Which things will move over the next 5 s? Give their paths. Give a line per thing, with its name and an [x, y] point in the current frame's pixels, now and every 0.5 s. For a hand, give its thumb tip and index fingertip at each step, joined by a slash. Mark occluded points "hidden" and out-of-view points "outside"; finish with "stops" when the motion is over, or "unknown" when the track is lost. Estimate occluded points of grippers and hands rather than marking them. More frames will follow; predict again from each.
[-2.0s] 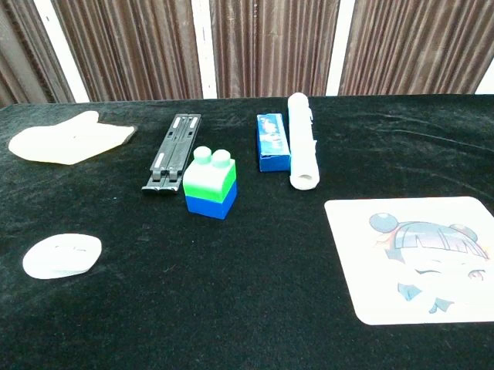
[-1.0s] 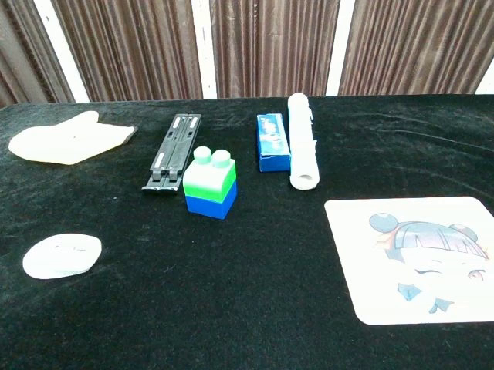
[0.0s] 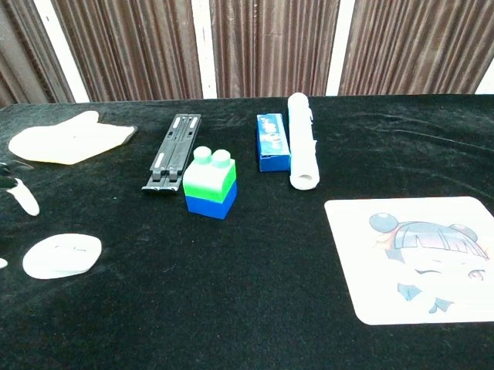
white computer mouse: [63, 256] [63, 256] [73, 252] [114, 223] [196, 200] [265, 207] [297, 230] [296, 238] stops
left robot hand: [5, 263]/[36, 213] [37, 271]/[63, 226] [51, 273]/[74, 230] [92, 242]/[115, 200] [174, 216]/[198, 173] [241, 219]/[270, 182] [276, 240]/[304, 207] [255, 249]/[293, 182] [203, 196]/[253, 118] [34, 177]/[82, 98] outside

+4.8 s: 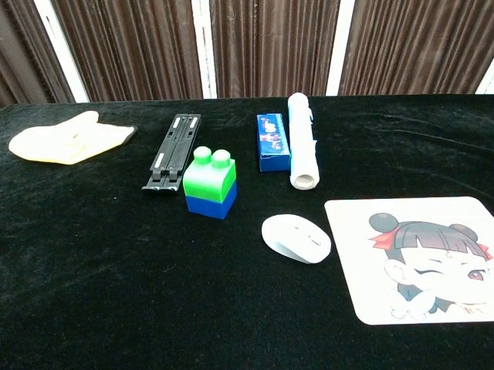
white computer mouse: [296, 238] [296, 238] [296, 238] [296, 238] [296, 238] [296, 238] [295, 231] [347, 202] [421, 220] [438, 230] [435, 245]
right robot hand: outside outside [348, 237]/[343, 147] [301, 257]/[310, 176] [290, 261]/[299, 193] [288, 260]/[296, 215] [288, 254]/[295, 208] [347, 226]/[341, 178] [431, 240]/[408, 196] [448, 252]/[424, 207] [444, 264]/[418, 220]

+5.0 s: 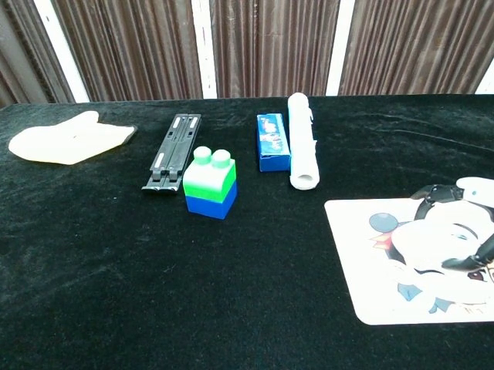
white computer mouse: [435, 245] [433, 247] [431, 249] [429, 247] [418, 242] [405, 236] [395, 230] [379, 229] [370, 229] stops
right robot hand: [444, 264]/[418, 220] [452, 263]/[420, 199] [456, 262]/[421, 183] [446, 262]/[418, 188] [439, 255]/[416, 185] [431, 242]/[410, 175] [420, 231]/[402, 168] [405, 226]/[388, 163] [396, 222]/[381, 160] [412, 194]/[400, 126] outside

